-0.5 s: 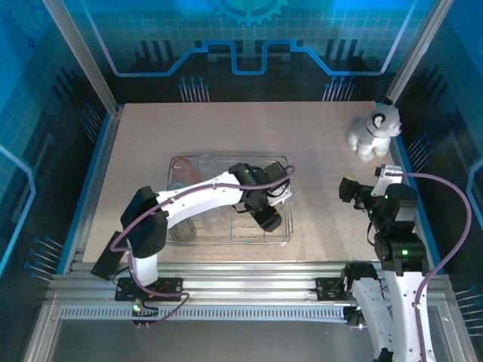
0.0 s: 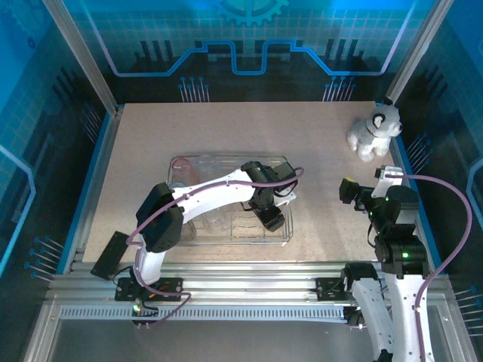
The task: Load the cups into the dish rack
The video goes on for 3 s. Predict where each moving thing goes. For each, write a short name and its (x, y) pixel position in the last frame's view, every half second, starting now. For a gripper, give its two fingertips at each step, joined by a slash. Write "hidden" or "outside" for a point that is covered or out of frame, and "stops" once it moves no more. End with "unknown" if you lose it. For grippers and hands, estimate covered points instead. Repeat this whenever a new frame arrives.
pink cup: (186, 174) (186, 174) (186, 174) (186, 174) (186, 174) (188, 174) (195, 174)
clear cup: (208, 170) (208, 170) (208, 170) (208, 170) (208, 170) (210, 170) (219, 170)
green cup: hidden hidden (272, 179) (272, 179) (272, 179) (274, 179) (282, 182)
robot's left gripper: (263, 213)/(273, 226) (264, 212)/(275, 230) (259, 205)/(272, 226) (213, 147)/(238, 164) (115, 142)/(143, 129) (129, 177)/(154, 166) (146, 171)/(170, 167)
robot's right gripper: (349, 179)/(381, 184) (349, 179)/(381, 184) (348, 182)/(379, 187) (342, 174)/(370, 180) (329, 177)/(354, 182) (322, 166)/(347, 168) (309, 172)/(333, 168)

